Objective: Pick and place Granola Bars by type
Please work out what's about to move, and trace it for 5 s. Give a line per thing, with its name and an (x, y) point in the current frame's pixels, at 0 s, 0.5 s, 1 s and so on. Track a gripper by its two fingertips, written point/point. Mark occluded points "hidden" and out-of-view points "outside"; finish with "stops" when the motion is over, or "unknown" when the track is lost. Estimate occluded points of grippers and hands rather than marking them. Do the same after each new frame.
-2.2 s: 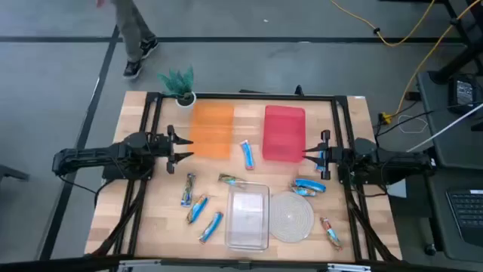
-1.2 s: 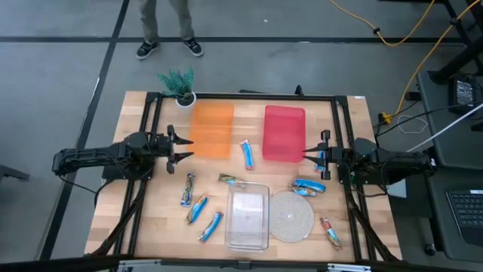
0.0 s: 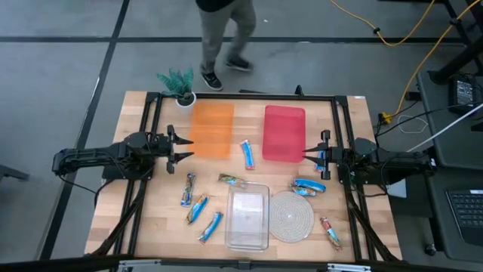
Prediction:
robot's right gripper: (303, 156)/(303, 152) (303, 156)/(303, 152) (303, 156)/(303, 152) (303, 156)/(303, 152) (303, 156)/(303, 152) (303, 155)/(303, 151) (304, 153)/(304, 150) (312, 144)/(312, 140) (316, 132)/(318, 130) (316, 144)/(319, 142) (323, 147)/(327, 145)

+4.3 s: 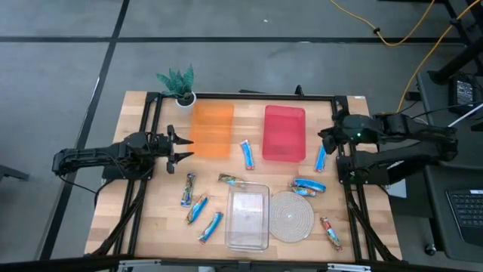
blue granola bar: (321, 157) (321, 157) (321, 157) (321, 157) (321, 157) (321, 157) (321, 157) (320, 156) (318, 149) (316, 136) hidden
robot's right gripper: (319, 135)/(321, 133) (319, 146)/(322, 145) (321, 147)/(329, 144) (317, 150)/(328, 146) (319, 162)/(329, 159) (316, 164)/(325, 162) (319, 163)/(322, 162) (320, 163)/(321, 162) (317, 155)/(319, 154) (314, 142)/(316, 141) (311, 123)/(313, 122)

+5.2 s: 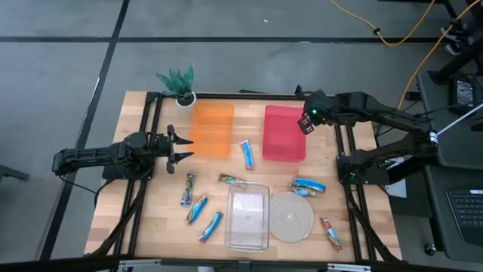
blue granola bar: hidden hidden (311, 93) (301, 100) (293, 114) (290, 128) (288, 132) stops
robot's right gripper: (312, 114)/(313, 113) (311, 98)/(313, 97) (307, 102)/(308, 100) (296, 108)/(298, 106) (291, 121)/(292, 120) (291, 134)/(292, 133) (289, 139)/(290, 138) (286, 139)/(289, 136) (284, 139)/(288, 134) (294, 147)/(299, 143) (302, 170)/(306, 165)

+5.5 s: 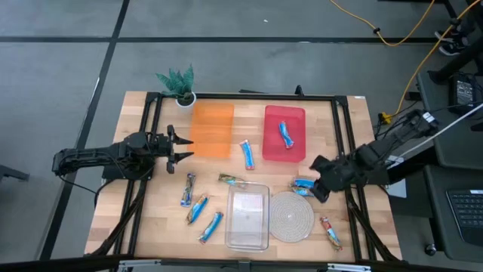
green and red granola bar: (331, 233) (331, 233) (331, 233) (331, 233) hidden hidden hidden hidden hidden hidden (304, 181)
robot's right gripper: (311, 191)/(314, 186) (319, 222)/(323, 217) (326, 228)/(333, 222) (327, 232)/(336, 225) (325, 231)/(334, 223) (324, 229)/(332, 222) (325, 229)/(330, 224) (327, 227)/(329, 226) (326, 218)/(327, 217) (317, 201)/(318, 200) (302, 174)/(303, 173)

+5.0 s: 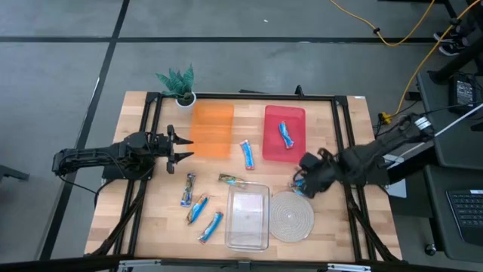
green and red granola bar: (304, 181) (293, 145) (291, 130) stops
robot's right gripper: (302, 174)/(303, 173) (287, 141)/(288, 140) (290, 119)/(291, 118) (288, 121)/(289, 121) (290, 122)/(291, 121) (290, 124)/(291, 123) (290, 125)/(291, 124) (288, 127)/(293, 123) (285, 123)/(290, 118) (265, 137)/(267, 129) (253, 152)/(255, 141)

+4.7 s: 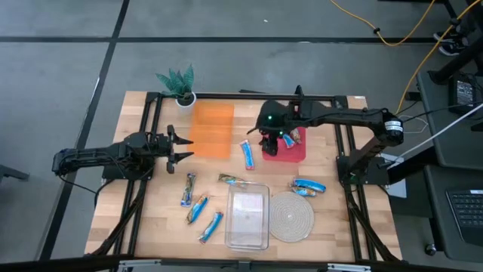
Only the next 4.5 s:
robot's right gripper: (260, 144)/(262, 136) (249, 155)/(252, 144) (244, 159)/(247, 149) (248, 157)/(253, 147) (249, 158)/(254, 148) (249, 159)/(254, 149) (248, 157)/(250, 153) (250, 154)/(251, 154) (249, 146)/(249, 146) (261, 136)/(261, 136)

